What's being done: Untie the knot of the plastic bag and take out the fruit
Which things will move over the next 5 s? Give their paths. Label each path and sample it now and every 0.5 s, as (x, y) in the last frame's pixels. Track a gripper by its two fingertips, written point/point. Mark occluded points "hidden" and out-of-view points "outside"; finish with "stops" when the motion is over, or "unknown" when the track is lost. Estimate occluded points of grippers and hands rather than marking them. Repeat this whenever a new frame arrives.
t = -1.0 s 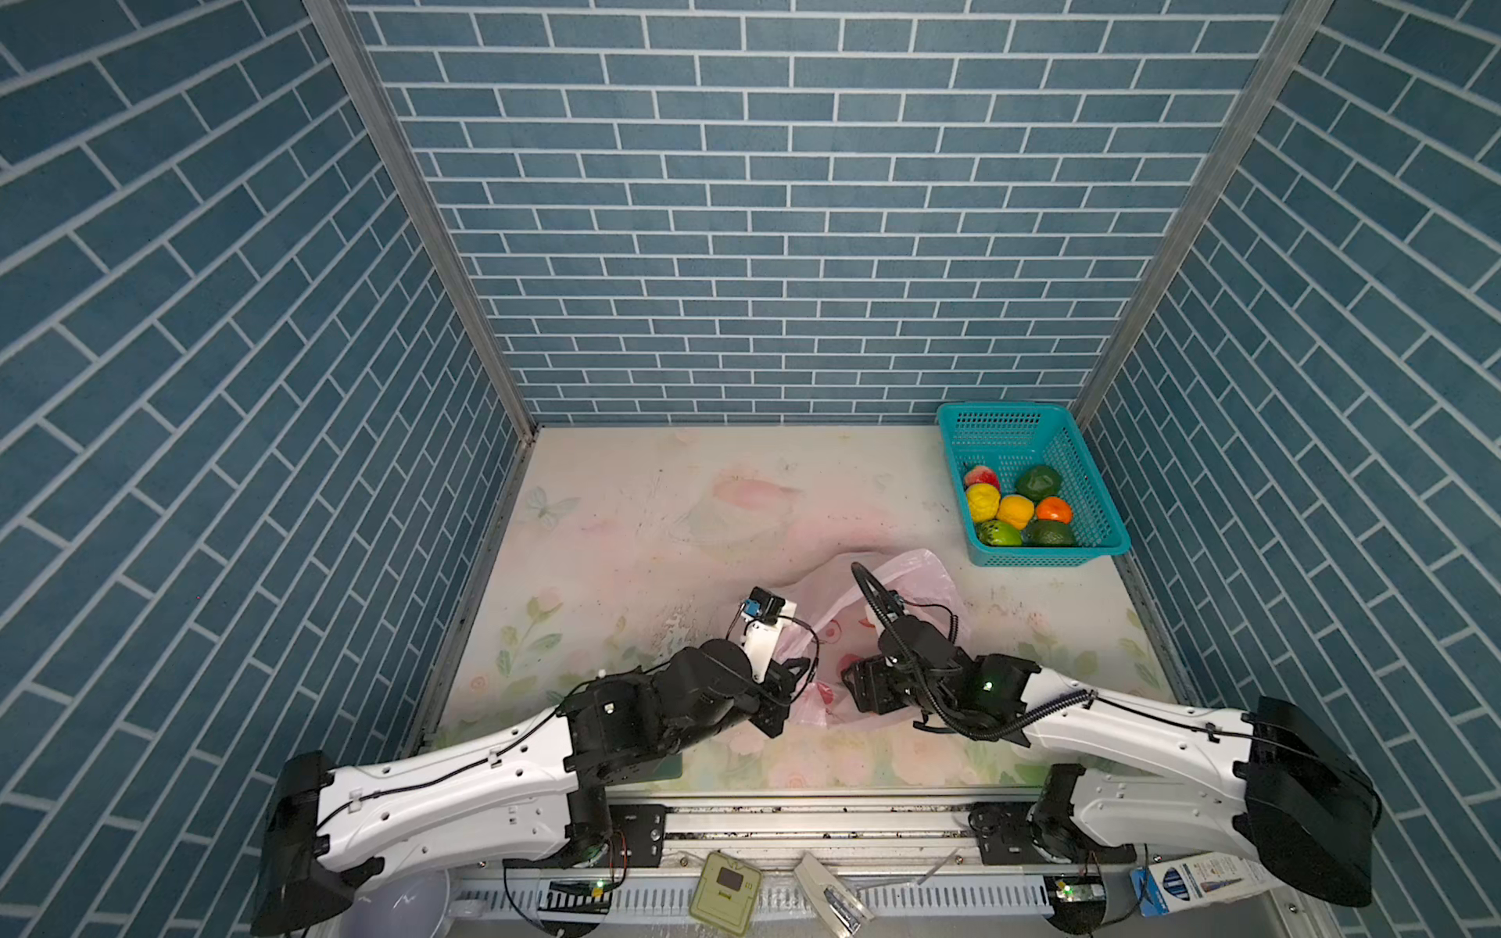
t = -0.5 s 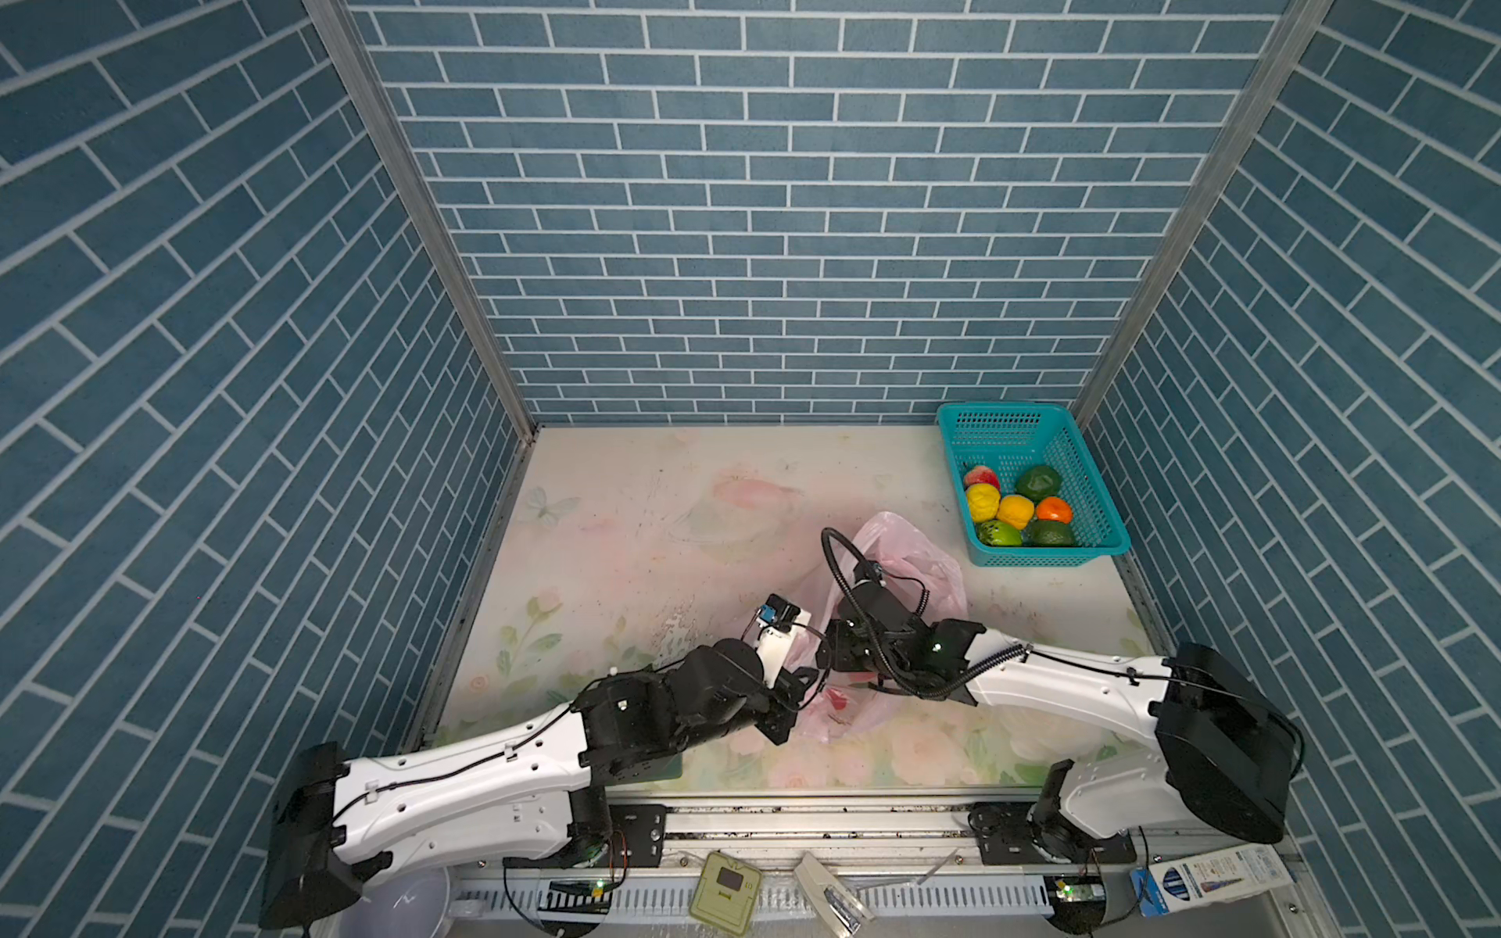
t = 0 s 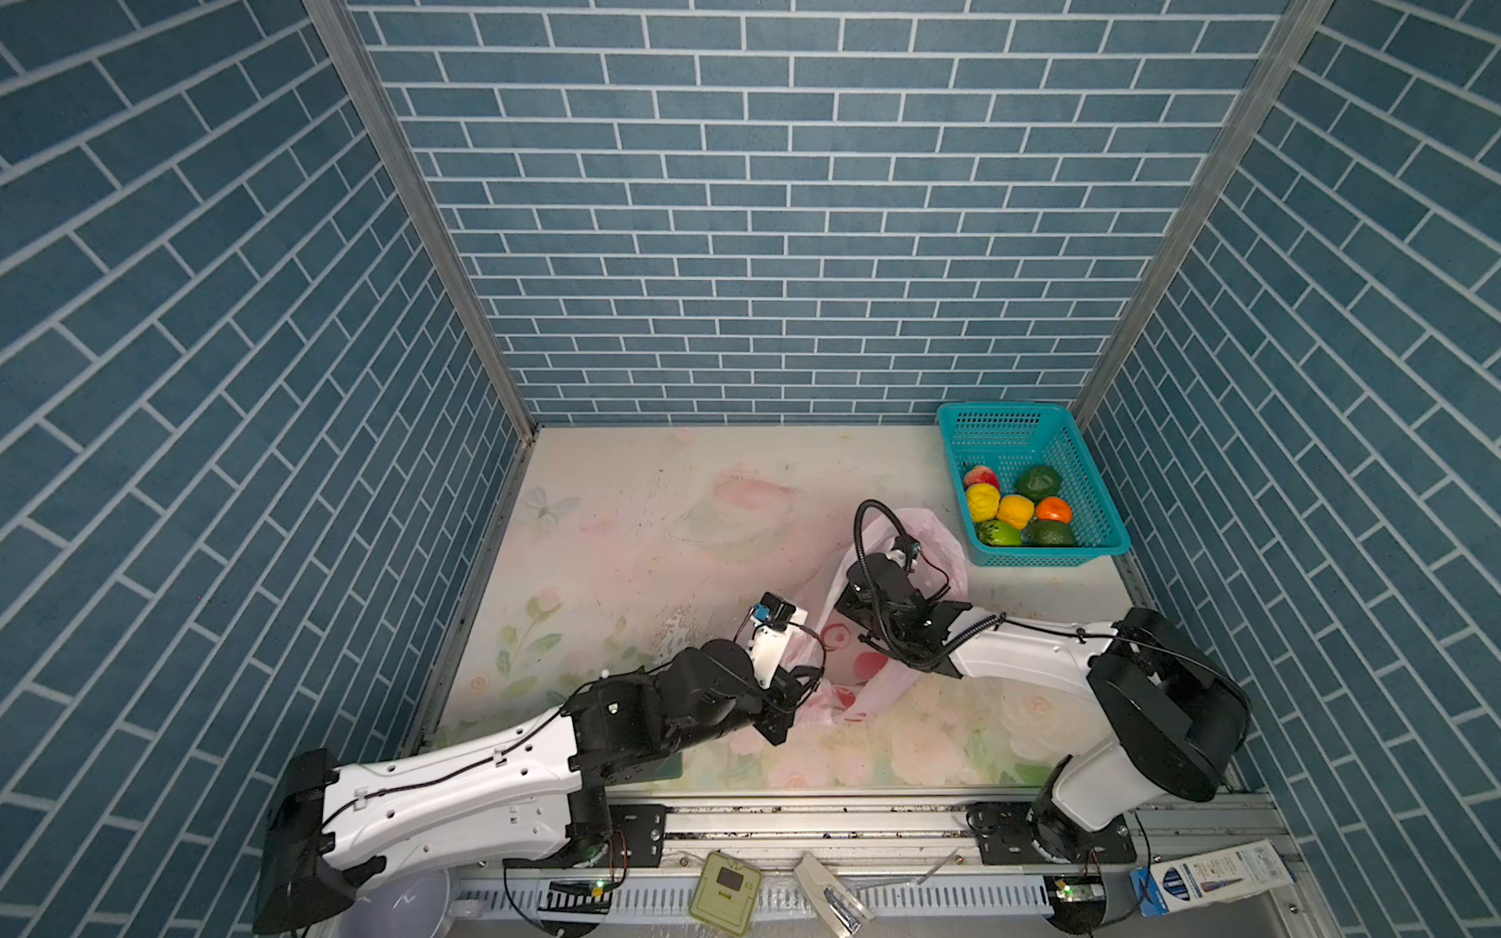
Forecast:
round cream-coloured fruit: hidden hidden hidden hidden hidden hidden (844, 624) (854, 624) (898, 605) (977, 548) (1007, 497)
right gripper: (837, 610)/(856, 584) (824, 595)/(848, 569) (818, 587)/(844, 561) (829, 593)/(850, 569) (823, 607)/(840, 582) (817, 628)/(830, 603) (829, 635)/(841, 607) (843, 633)/(854, 605) (887, 610)/(899, 586) (963, 546)/(984, 527) (994, 496)/(1016, 479)

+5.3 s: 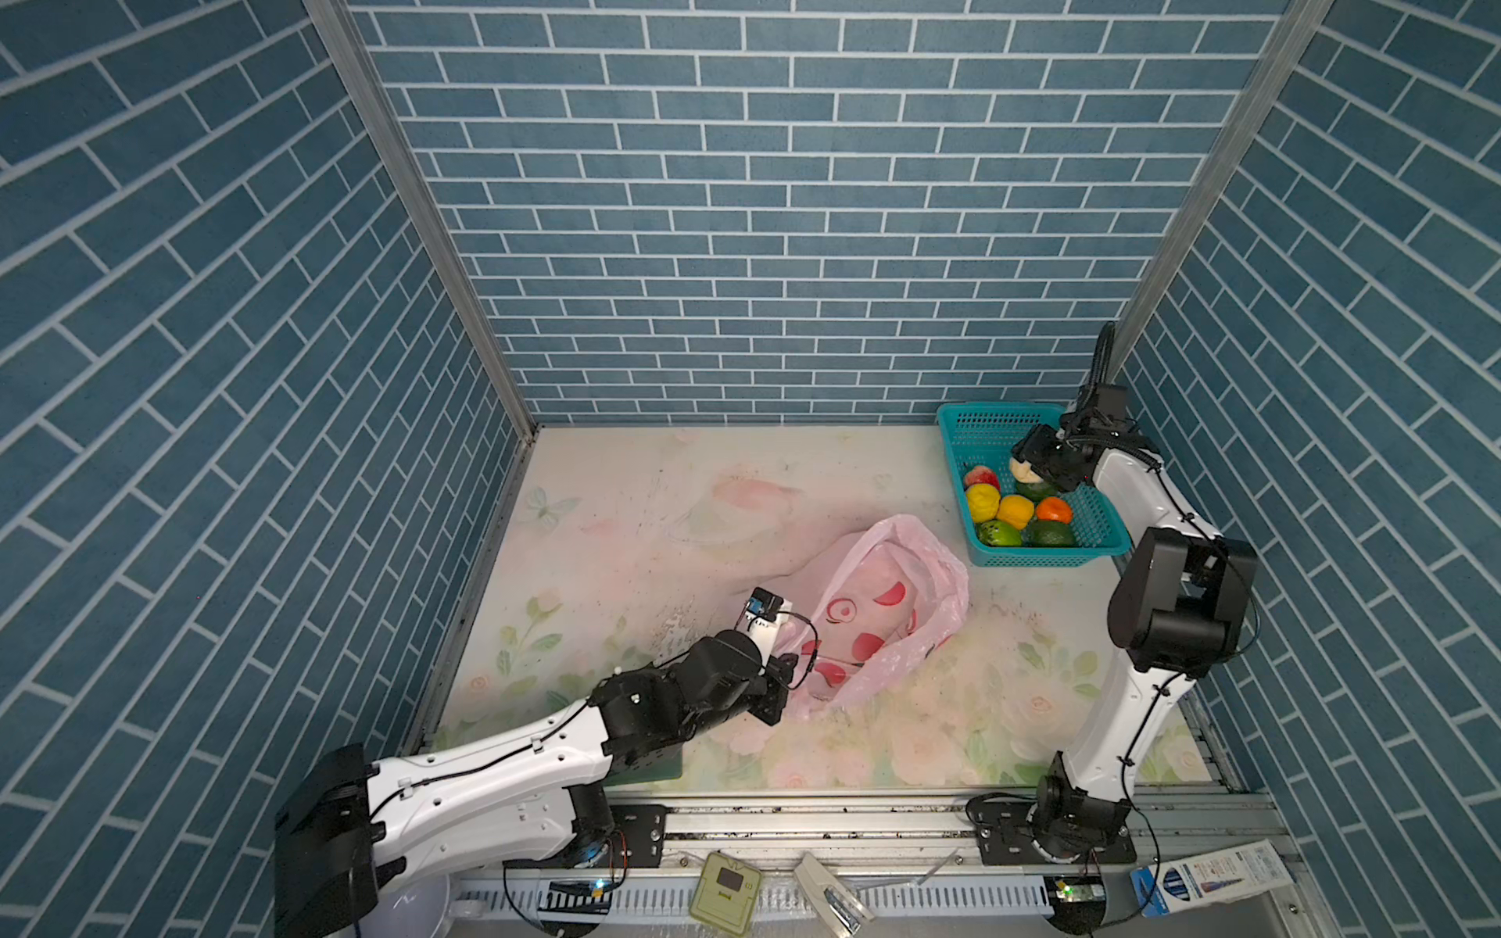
pink plastic bag: (865, 614) (865, 614) (865, 614) (867, 613) (862, 595) (858, 572) (855, 549) (852, 525) stops
left gripper: (790, 659)/(795, 666) (790, 659)/(795, 666) (790, 657)/(795, 664) (789, 651)/(793, 658) (777, 618)/(783, 625) (774, 591)/(786, 597) (774, 567)/(792, 573) (774, 544)/(798, 549) (699, 557)/(729, 555) (641, 564)/(676, 560) (607, 563)/(647, 560)
right gripper: (1013, 467)/(1034, 450) (1003, 459)/(1028, 440) (1007, 454)/(1033, 431) (986, 486)/(1010, 461) (958, 559)/(974, 533) (952, 583)/(963, 556) (951, 594)/(958, 566) (950, 605)/(953, 575) (984, 595)/(990, 564) (1004, 587)/(1010, 555) (1008, 584)/(1013, 551)

